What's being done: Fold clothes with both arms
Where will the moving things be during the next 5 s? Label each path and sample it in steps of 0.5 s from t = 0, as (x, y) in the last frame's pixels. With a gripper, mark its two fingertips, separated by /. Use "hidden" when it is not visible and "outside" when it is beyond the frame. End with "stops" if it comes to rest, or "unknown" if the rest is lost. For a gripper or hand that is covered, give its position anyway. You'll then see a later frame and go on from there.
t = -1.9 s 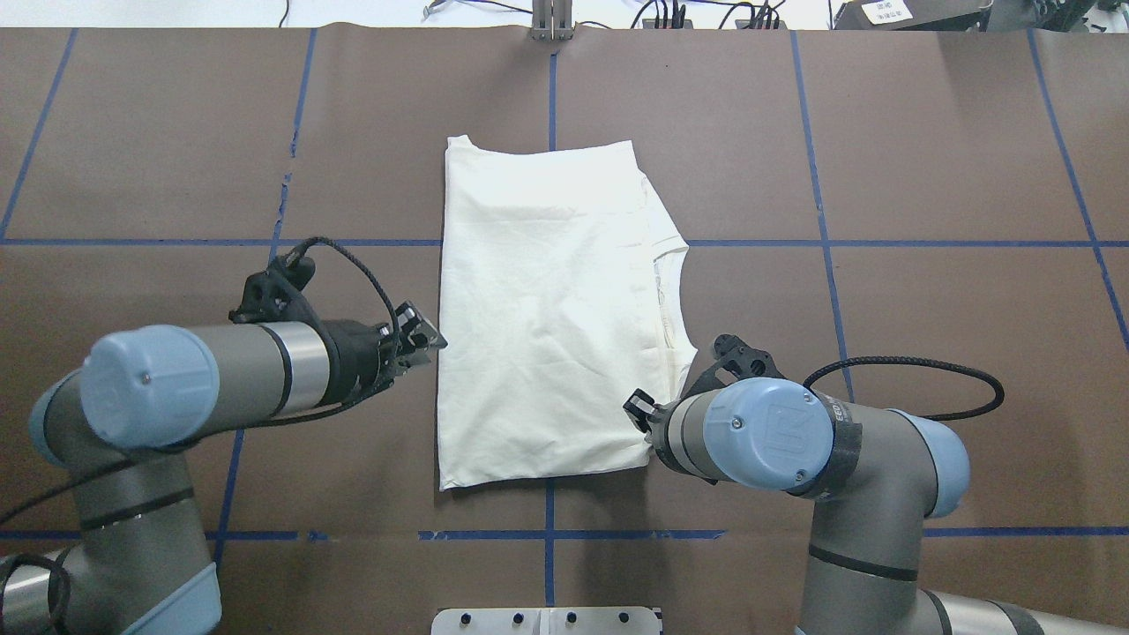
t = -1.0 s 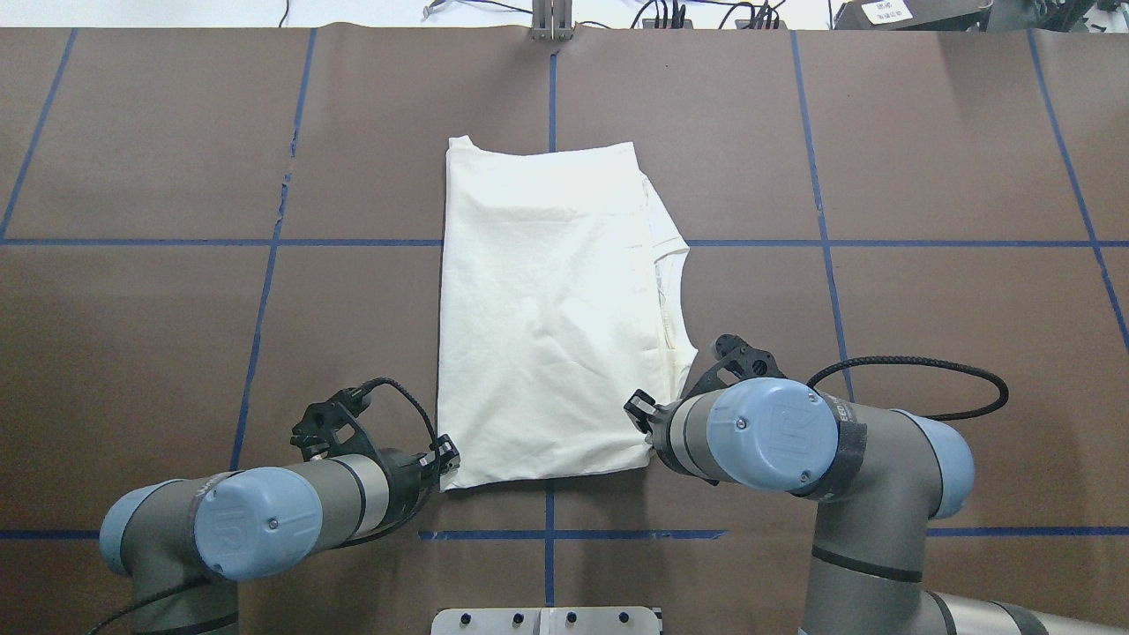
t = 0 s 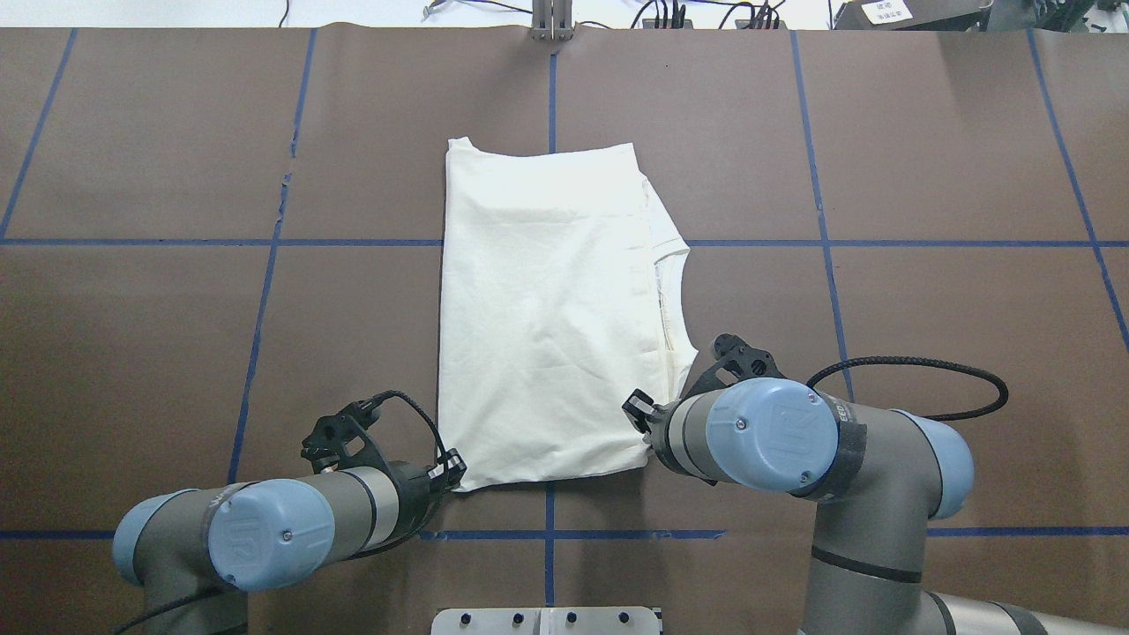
white T-shirt: (556, 314) (562, 343) (567, 368) (573, 330) (578, 309) (575, 295) (573, 280) (572, 274) stops
robot's left gripper: (453, 479)/(454, 478) (451, 488)/(452, 487) (454, 472)/(455, 471) (487, 311)/(489, 309) (478, 249)/(480, 248) (473, 230)/(475, 229) (469, 203)/(470, 202) (453, 186)/(468, 178) (441, 175)/(454, 166) (412, 146)/(419, 142) (400, 137)/(406, 132)
robot's right gripper: (651, 438)/(654, 440) (658, 475)/(661, 477) (665, 480)/(668, 482) (679, 355)/(681, 358) (666, 282)/(668, 285) (655, 252)/(657, 254) (648, 229)/(650, 231) (649, 217)/(652, 220) (627, 157)/(666, 199) (599, 229)/(622, 251) (597, 272)/(597, 272)

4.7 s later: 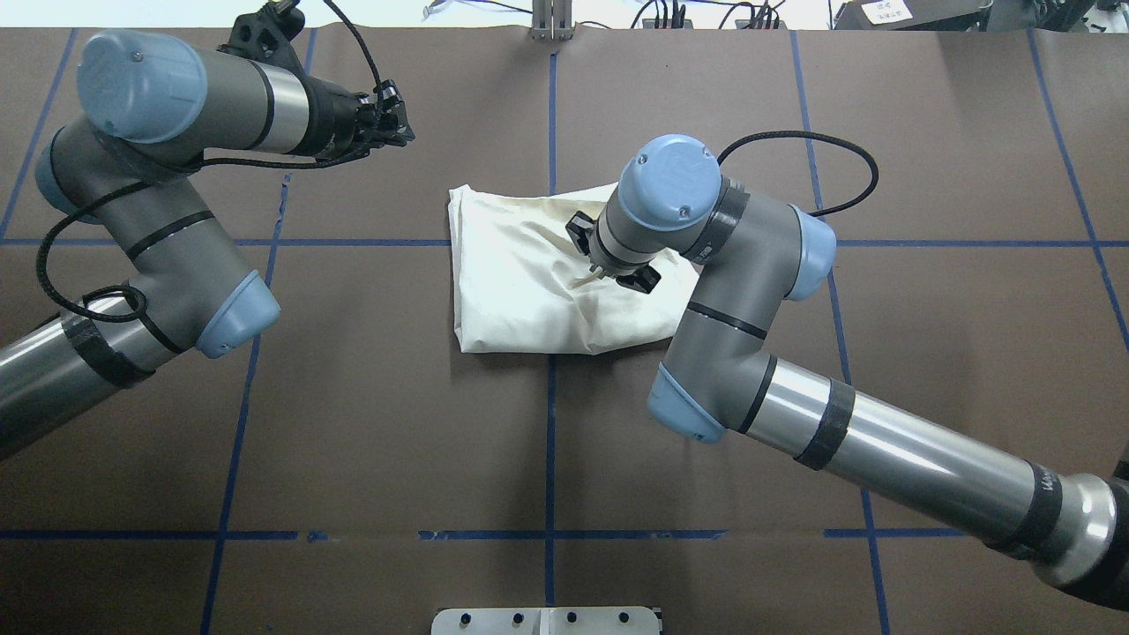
robot's left gripper: (404, 138)/(411, 133) (397, 138)/(404, 133) (395, 138)/(402, 133) (393, 149)/(400, 144) (366, 190)/(371, 188) (459, 277)/(459, 277) (481, 326)/(481, 326) (471, 334)/(472, 334) (438, 340)/(439, 339) (330, 313)/(331, 313) (124, 269)/(125, 269)
robot's right gripper: (595, 268)/(605, 275) (605, 249)/(605, 249) (664, 169)/(664, 169) (707, 124)/(707, 124) (858, 125)/(858, 125) (936, 159)/(936, 159) (942, 164)/(942, 164) (941, 164)/(941, 164) (946, 165)/(946, 165) (1017, 209)/(1017, 209) outside

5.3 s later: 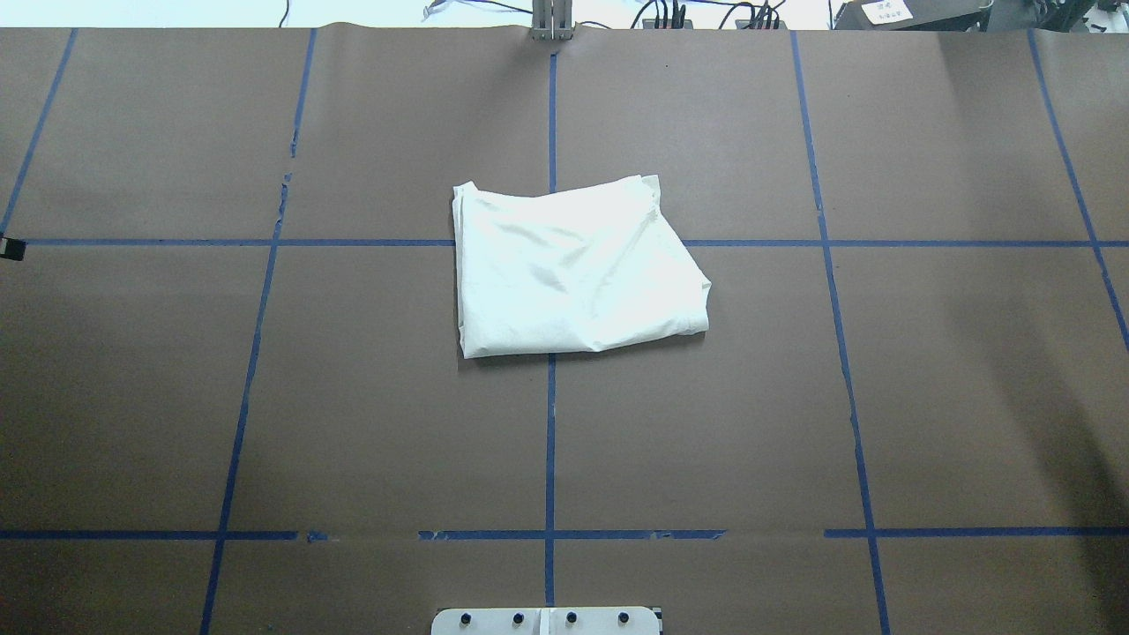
robot's left gripper: (10, 250)/(20, 251) outside outside outside outside outside outside outside stops

